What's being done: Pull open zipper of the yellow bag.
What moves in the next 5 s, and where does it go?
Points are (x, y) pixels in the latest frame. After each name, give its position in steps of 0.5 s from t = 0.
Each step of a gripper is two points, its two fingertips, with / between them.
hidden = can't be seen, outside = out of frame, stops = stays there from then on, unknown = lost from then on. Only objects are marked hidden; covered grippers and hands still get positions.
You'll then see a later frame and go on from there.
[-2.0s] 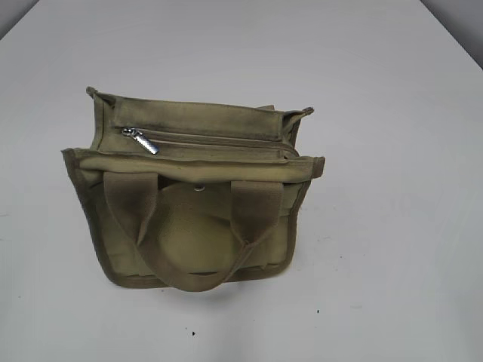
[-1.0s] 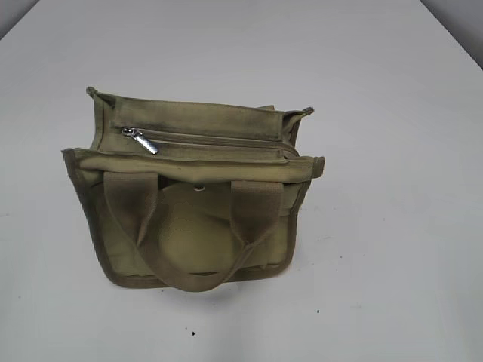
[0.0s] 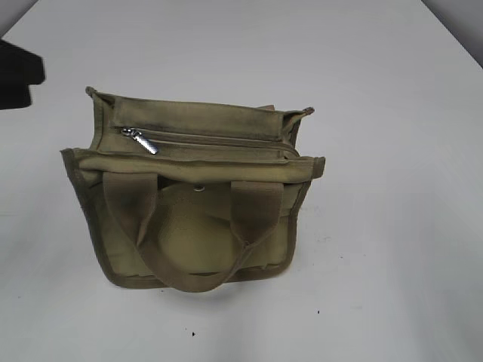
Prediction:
yellow canvas zipper bag: (193, 190) (193, 190) (193, 190) (193, 190) (195, 190) (198, 189) (199, 189) (198, 188) (198, 188) (202, 189) (203, 189)
robot's left gripper: (31, 95)/(44, 74) (108, 125)/(122, 107) (126, 135)/(142, 121) (112, 122)/(129, 110) (125, 127)/(140, 113) (139, 103)/(139, 103) (138, 94)/(138, 94) (137, 97)/(137, 97) (137, 99)/(137, 99) (139, 97)/(139, 97) (140, 96)/(140, 96)
robot's right gripper: outside (390, 124)/(418, 102) (257, 94)/(278, 64) (229, 119)/(247, 87) (226, 120)/(244, 88) (152, 118)/(168, 85) (127, 136)/(142, 109) (155, 151)/(164, 132) (162, 155)/(162, 154) (250, 153)/(250, 153) (344, 168)/(344, 168)

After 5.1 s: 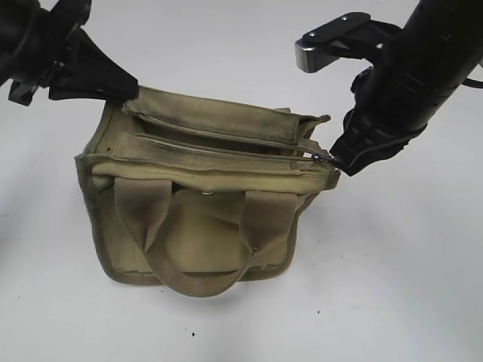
robot's left gripper: (139, 96)/(140, 96) (114, 87)/(136, 69) outside outside stops
robot's right gripper: (347, 172)/(347, 172) (362, 174)/(402, 147) (479, 272)/outside outside stops

